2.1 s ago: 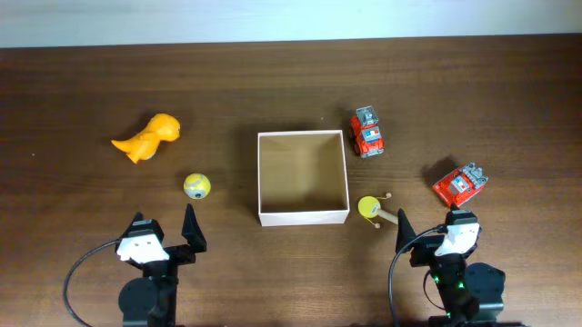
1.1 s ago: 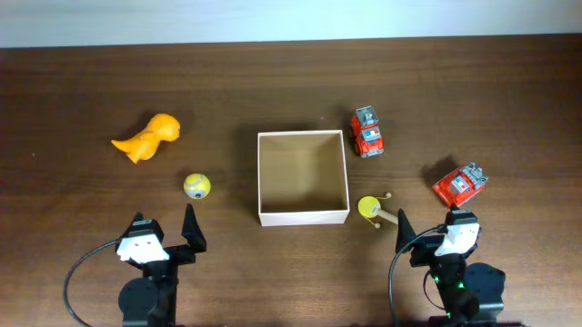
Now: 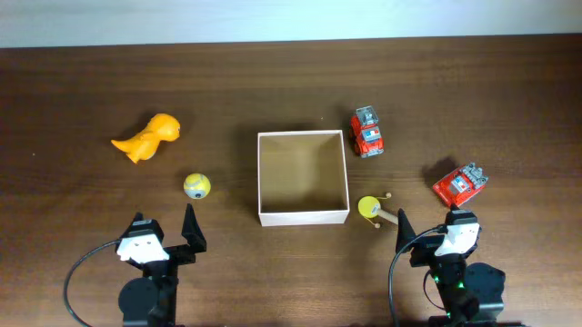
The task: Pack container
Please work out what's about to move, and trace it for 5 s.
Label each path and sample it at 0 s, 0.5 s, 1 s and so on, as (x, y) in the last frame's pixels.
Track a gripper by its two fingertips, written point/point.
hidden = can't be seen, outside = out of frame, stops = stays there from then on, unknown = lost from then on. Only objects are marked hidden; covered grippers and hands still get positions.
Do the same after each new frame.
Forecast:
robot's right gripper: (401, 211)/(447, 206) (401, 211)/(447, 206) (401, 211)/(447, 206) (410, 207)/(456, 208) (413, 207)/(456, 212) (420, 196)/(466, 202) (428, 170)/(480, 175) (427, 134)/(481, 137) (397, 126)/(442, 126) (384, 139)/(425, 137) (372, 134)/(407, 121)

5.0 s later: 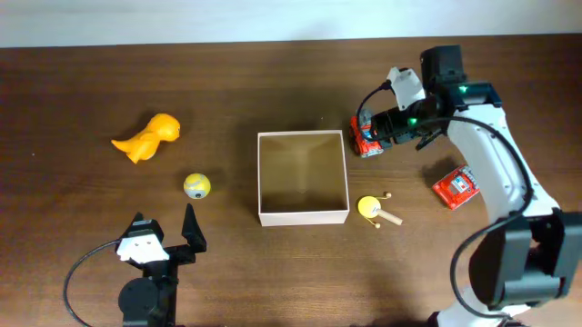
red toy fire truck: (367, 132) (367, 132) (367, 132) (367, 132) (366, 131) (368, 130) (373, 129) (381, 109) (380, 102) (332, 117) (301, 161)
robot's right gripper: (372, 134)/(407, 121) (366, 135)/(398, 124) (359, 138)/(391, 129) (354, 138)/(379, 130) (358, 138)/(374, 133) (361, 136)/(375, 131) (365, 133)/(380, 128) (374, 104)/(391, 99) (376, 100)/(393, 95) (320, 117)/(336, 109) (278, 126)/(296, 118)

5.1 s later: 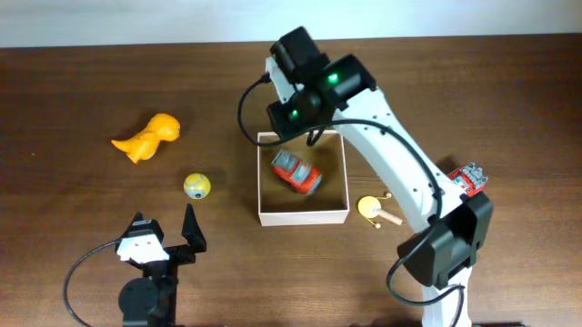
red toy fire truck: (296, 172) (306, 174) (315, 177) (317, 177) (317, 177) (316, 176) (315, 175) (314, 174) (303, 170) (286, 166) (277, 163)
robot's right gripper: (274, 129)/(291, 121) (266, 140)/(287, 132) (288, 165)/(311, 157) (291, 179)/(315, 175) (293, 176)/(317, 180) (294, 169)/(315, 180) (294, 171)/(313, 182) (298, 172)/(311, 179) (289, 174)/(303, 177) (273, 169)/(287, 169) (266, 164)/(281, 164)

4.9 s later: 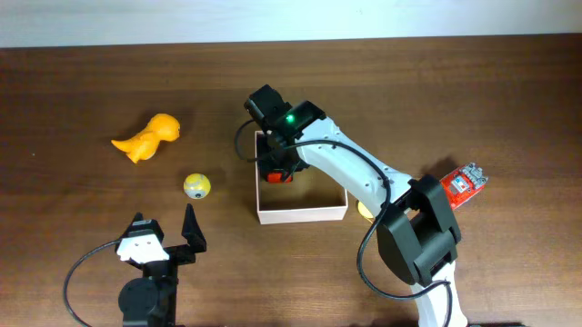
red toy fire truck: (279, 163) (270, 165) stops
robot's right gripper: (268, 164)/(282, 164) (260, 169)/(275, 167) (251, 167)/(276, 163) (253, 164)/(279, 160) (282, 121)/(309, 120) (371, 118)/(401, 124) (442, 126)/(470, 139) (452, 126)/(479, 145) (446, 173)/(465, 194) (447, 181)/(466, 201) (455, 173)/(473, 191)

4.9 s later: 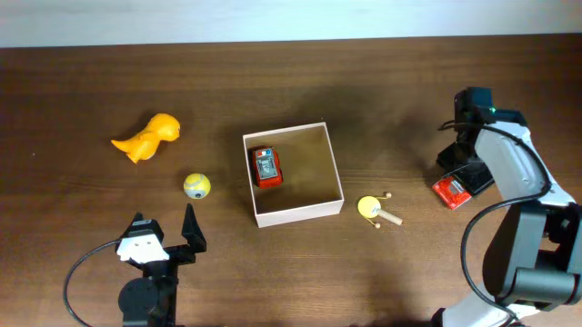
red toy fire truck: (460, 185) (460, 185) (459, 185) (458, 184) (458, 184) (455, 182) (443, 172) (430, 162) (428, 162) (429, 162) (435, 161)
robot's right gripper: (454, 172)/(474, 191) (450, 172)/(467, 190) (448, 171)/(463, 187) (443, 179)/(458, 195) (444, 180)/(457, 194) (445, 180)/(457, 191) (436, 168)/(451, 176) (421, 165)/(435, 171) (417, 165)/(434, 172) (428, 168)/(441, 172) (432, 168)/(441, 170)

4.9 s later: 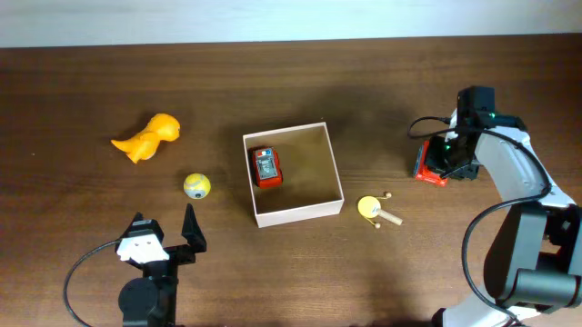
red toy fire truck: (434, 163) (438, 154) (425, 133) (376, 112) (321, 128) (304, 139) (302, 149) (298, 155) (298, 157) (306, 155) (313, 153)
robot's right gripper: (431, 168)/(441, 171) (435, 163)/(445, 166) (427, 137)/(438, 138) (371, 122)/(381, 121) (327, 140)/(337, 136) (311, 147)/(321, 143) (306, 156)/(315, 152) (300, 160)/(309, 156) (300, 164)/(308, 161) (305, 161)/(314, 158) (310, 159)/(319, 157)

